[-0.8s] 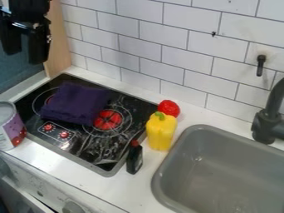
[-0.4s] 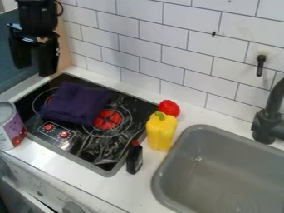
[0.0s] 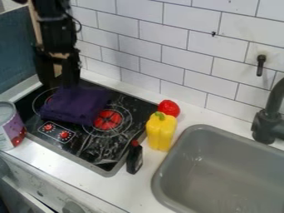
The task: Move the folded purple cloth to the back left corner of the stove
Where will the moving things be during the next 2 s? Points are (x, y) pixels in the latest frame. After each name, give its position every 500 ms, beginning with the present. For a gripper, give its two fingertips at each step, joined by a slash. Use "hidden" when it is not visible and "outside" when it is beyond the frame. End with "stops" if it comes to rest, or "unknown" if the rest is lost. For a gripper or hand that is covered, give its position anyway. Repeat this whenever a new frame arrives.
folded purple cloth: (75, 104) (74, 103) (71, 100) (68, 96) (64, 93)
black robot gripper: (47, 84)/(70, 88) (57, 97)/(79, 101) (47, 91)/(69, 96) (38, 86)/(59, 91) (28, 80)/(49, 86)

